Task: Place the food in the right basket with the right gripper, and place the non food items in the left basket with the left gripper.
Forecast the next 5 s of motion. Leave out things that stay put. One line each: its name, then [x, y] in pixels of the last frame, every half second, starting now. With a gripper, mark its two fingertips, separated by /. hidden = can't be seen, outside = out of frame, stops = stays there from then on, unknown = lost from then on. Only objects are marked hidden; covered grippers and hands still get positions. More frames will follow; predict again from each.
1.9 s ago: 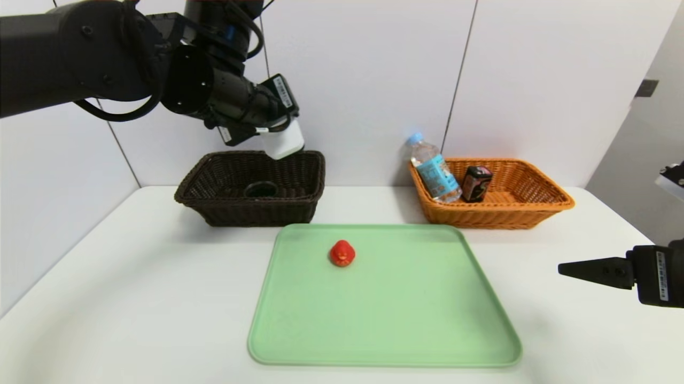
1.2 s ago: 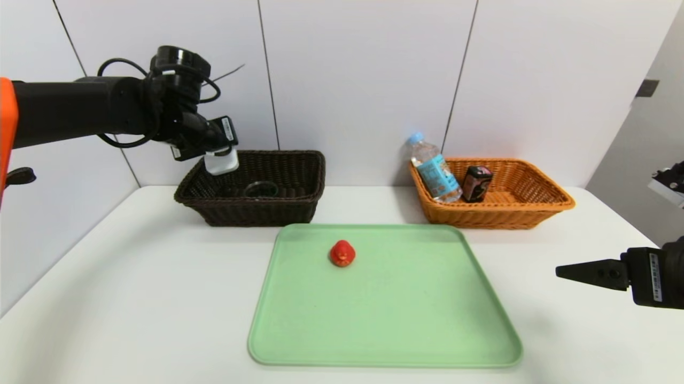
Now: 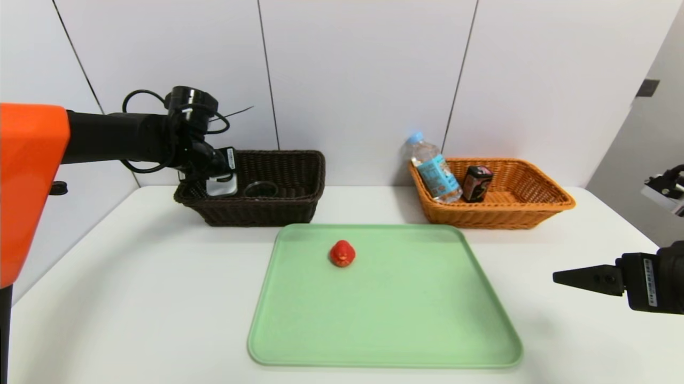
small white box: [221, 182] [219, 175] [231, 190] [233, 193] hidden [233, 193] stops
robot's left gripper: [212, 173]/[235, 169] [211, 165]/[234, 160] [207, 168]/[240, 161] [207, 129]/[248, 118] [272, 195]/[323, 195] [315, 252]/[369, 270] [332, 249]/[382, 274] [330, 248]/[378, 272] [327, 245]/[373, 267] [328, 245]/[373, 265] [331, 243]/[375, 260]
robot's right gripper: [558, 278]/[617, 283] [559, 286]/[619, 290] [560, 286]/[620, 291] [560, 292]/[620, 296] [547, 254]/[601, 258] [537, 256]/[589, 254] [537, 270]/[588, 267] [534, 277]/[585, 273] [535, 283]/[585, 278] stops

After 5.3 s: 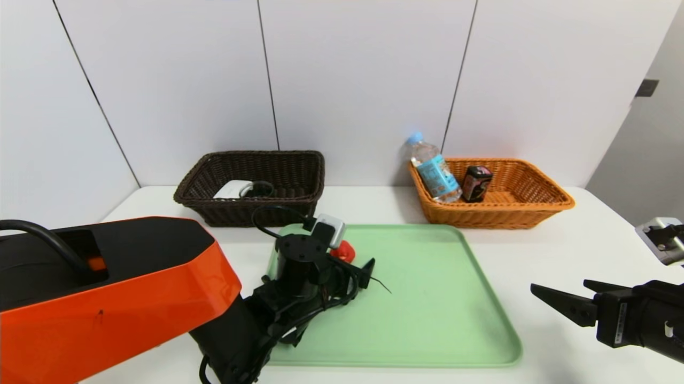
red toy duck: [342, 253] [342, 216] [343, 179] [343, 144] hidden hidden hidden hidden [217, 187] stops
robot's left gripper: [330, 243]/[373, 260] [338, 247]/[357, 255] [343, 238]/[360, 244] [336, 136]/[355, 134] [233, 125]/[251, 122] [216, 157]/[232, 155] [221, 171]/[236, 169] [214, 160]/[244, 156] [171, 113]/[220, 106] outside/[48, 121] outside
robot's right gripper: [536, 289]/[586, 284] [534, 288]/[583, 283] [534, 289]/[583, 283] [535, 286]/[584, 281] [535, 287]/[583, 282] [534, 288]/[583, 283] [533, 289]/[582, 284] [532, 287]/[581, 282] [547, 217]/[600, 212] [611, 244]/[677, 230] outside

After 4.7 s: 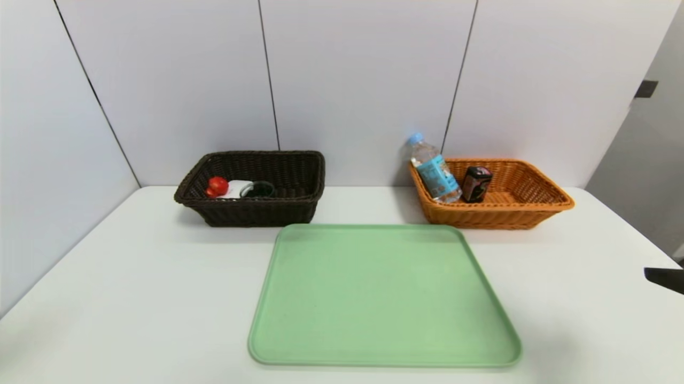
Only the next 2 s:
robot's right gripper: [654, 276]/outside outside outside outside/[654, 281] outside

